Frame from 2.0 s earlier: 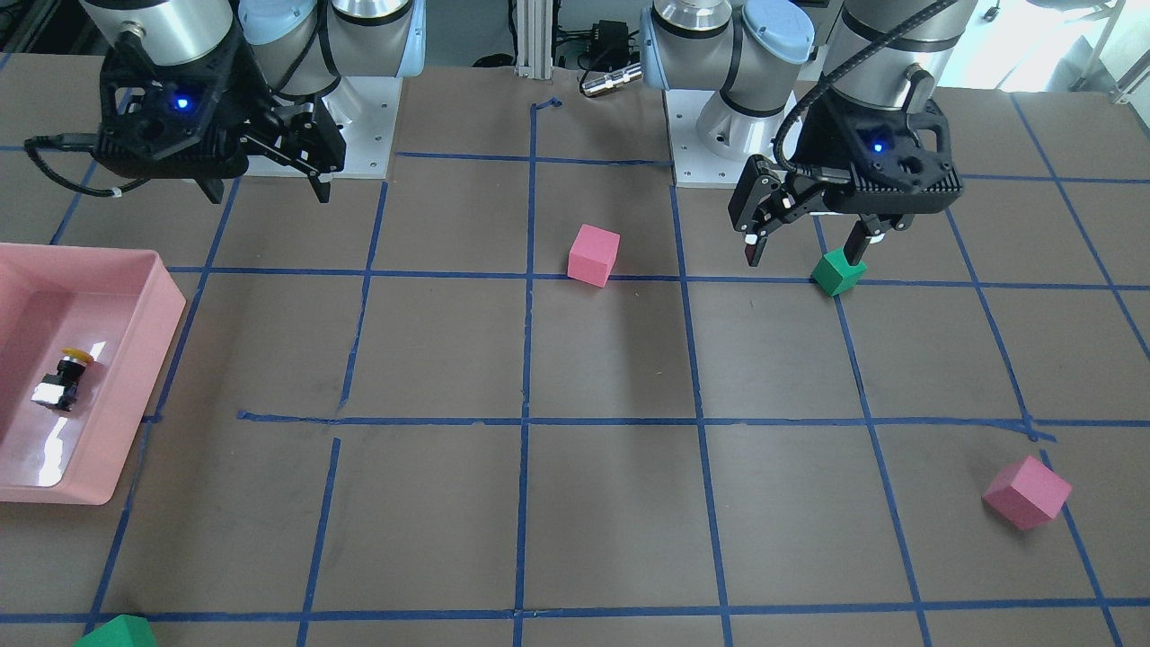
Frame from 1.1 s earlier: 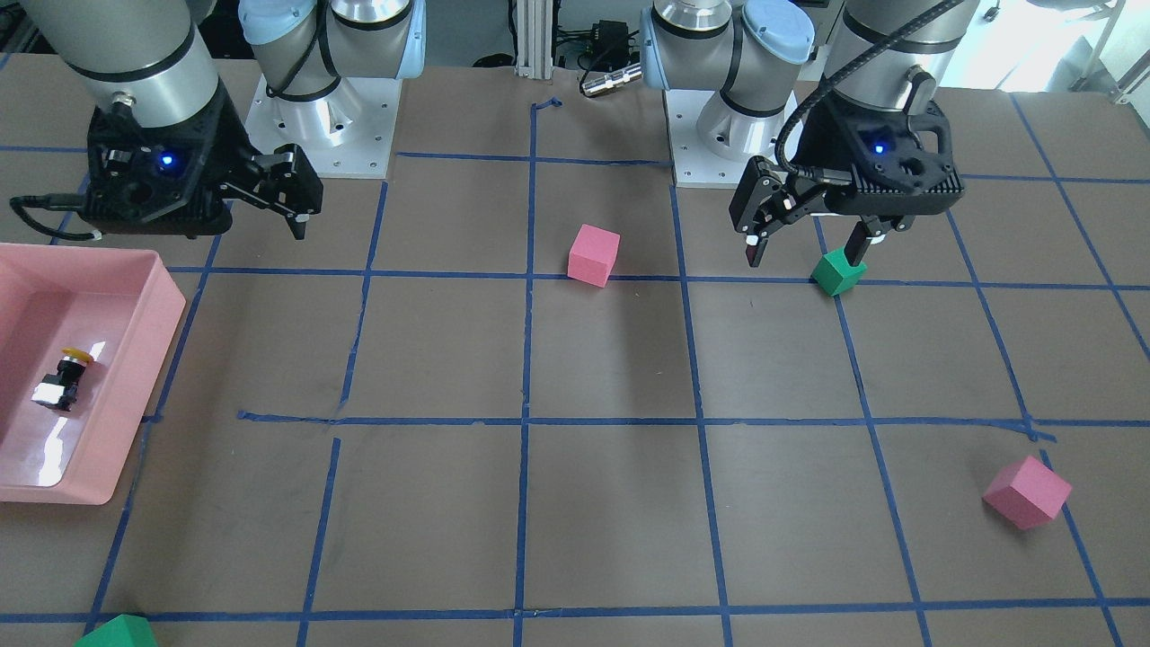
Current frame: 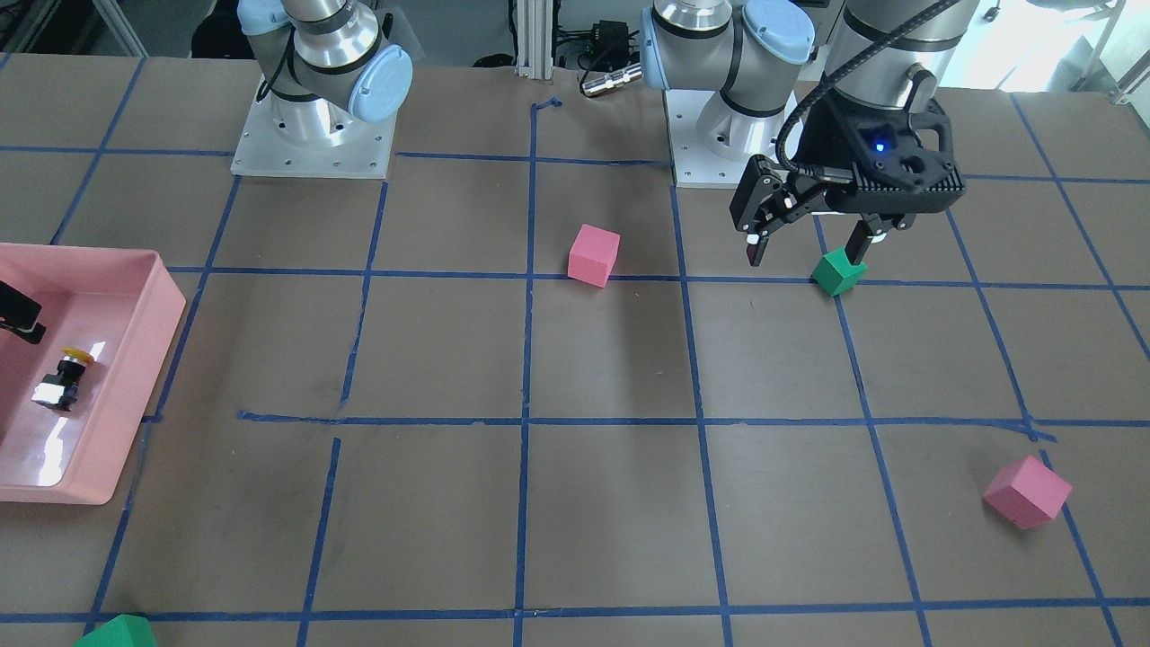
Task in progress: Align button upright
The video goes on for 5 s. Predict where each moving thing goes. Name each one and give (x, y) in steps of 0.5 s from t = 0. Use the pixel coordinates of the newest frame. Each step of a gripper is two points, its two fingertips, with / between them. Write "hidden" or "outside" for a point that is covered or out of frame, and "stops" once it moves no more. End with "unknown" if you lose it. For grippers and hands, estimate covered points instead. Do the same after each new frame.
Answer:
robot's right gripper: (31, 345)/outside (25, 357)/outside (49, 364)/outside (59, 380)/outside (67, 393)/(1, 386) (72, 396)/(7, 389) (67, 413)/(2, 406) (71, 415)/(5, 410) (79, 408)/(14, 404) (87, 402)/(23, 398) (85, 398)/(41, 396)

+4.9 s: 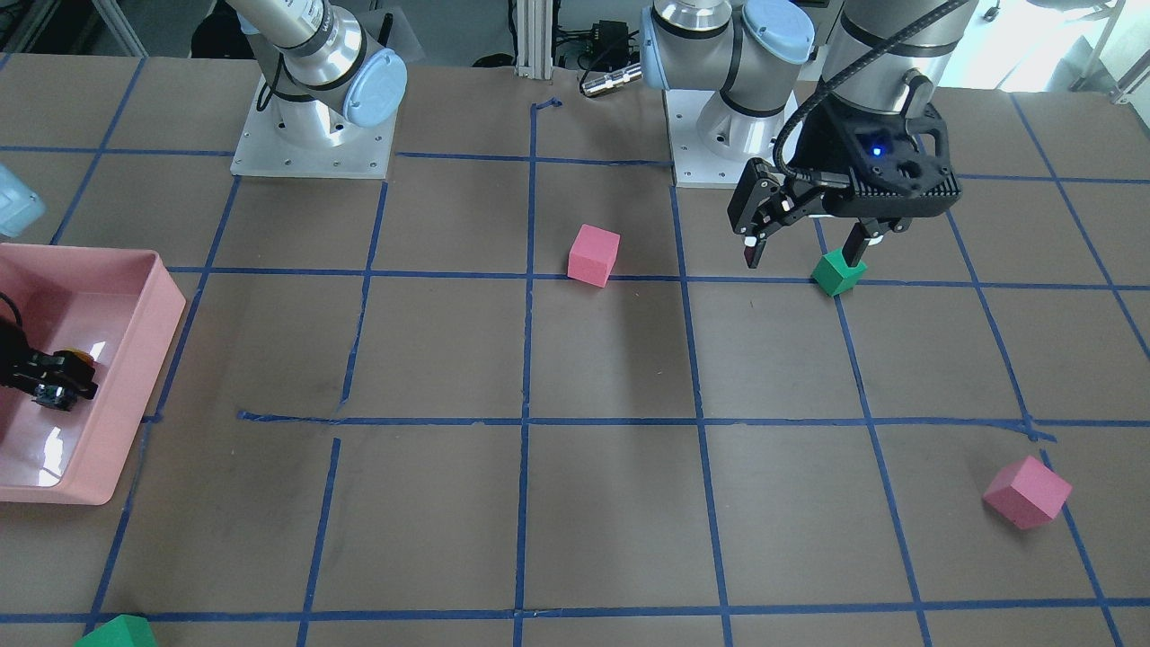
yellow-capped black push button: (63, 379) (58, 379) (64, 371) (71, 362) (79, 353) (212, 358) (358, 365) hidden hidden hidden hidden
robot's left gripper: (844, 259)/(753, 262) (846, 257)/(754, 260) (854, 250)/(762, 254) (859, 244)/(765, 248) (852, 248)/(760, 252) (849, 239)/(756, 243) (842, 244)/(750, 246) (829, 246)/(738, 245) (827, 246)/(736, 245) stops
robot's right gripper: (89, 398)/(35, 396) (75, 399)/(46, 398) (48, 393)/(18, 393) (11, 378)/outside (96, 363)/(56, 369) (234, 373)/(193, 378) (373, 391)/(336, 395) (500, 406)/(467, 410) (558, 416)/(529, 422) stops

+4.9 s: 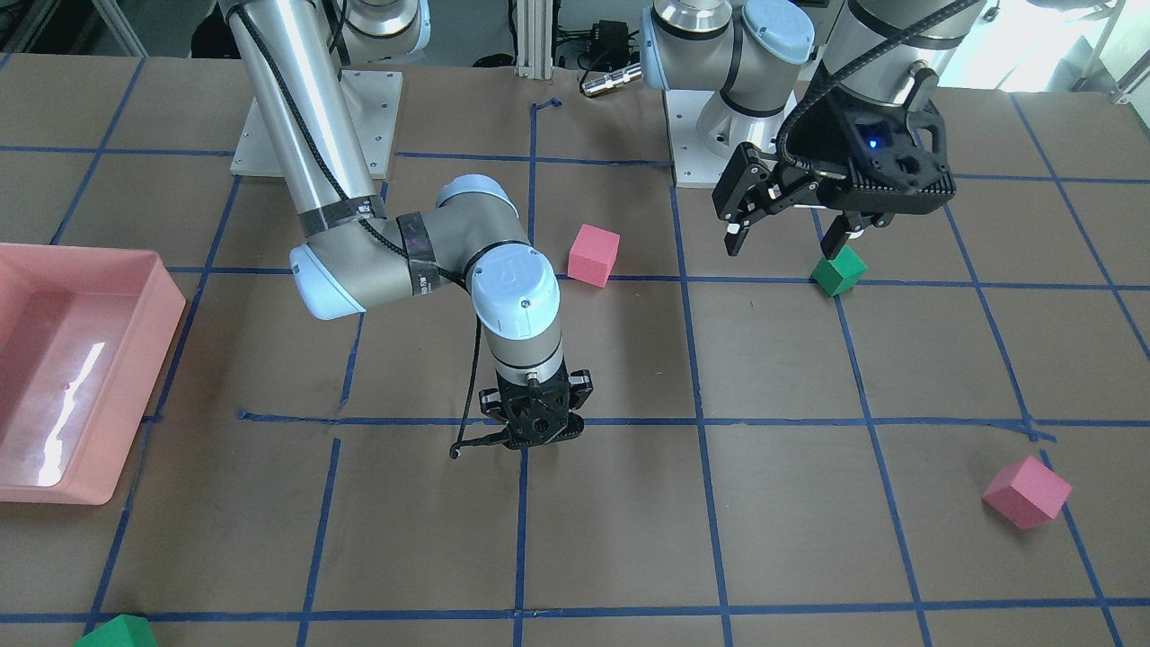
robot's left gripper: (821, 252)/(732, 250) (817, 256)/(728, 255) (789, 248)/(705, 253) (730, 246)/(653, 251) (668, 282)/(598, 286) (638, 336)/(571, 337) (621, 378)/(556, 380) (585, 377)/(520, 378) (577, 385)/(515, 386) (571, 392)/(519, 393) (559, 398)/(534, 399)
robot's right gripper: (556, 413)/(529, 419) (561, 407)/(525, 415) (567, 394)/(501, 407) (465, 374)/(389, 383) (387, 270)/(298, 278) (370, 234)/(275, 241) (361, 238)/(265, 243) stops

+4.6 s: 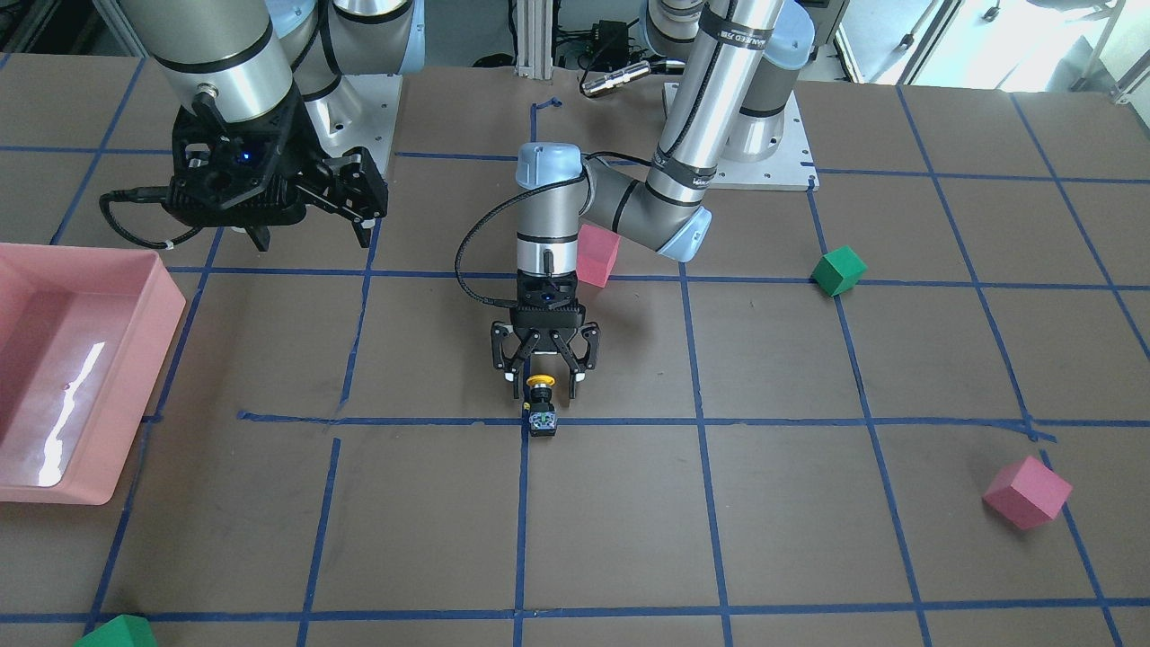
yellow-capped black push button: (541, 406) (542, 412) (542, 418) (547, 427) (556, 438) (545, 436) (529, 428) stops
robot's left gripper: (566, 395)/(525, 395) (558, 398)/(533, 399) (558, 416)/(533, 419) (584, 430)/(559, 437) (570, 418)/(550, 434) (541, 418)/(527, 439) (526, 408)/(513, 429) (523, 403)/(511, 424) (530, 398)/(510, 430) (558, 397)/(524, 450) (605, 391)/(556, 436)

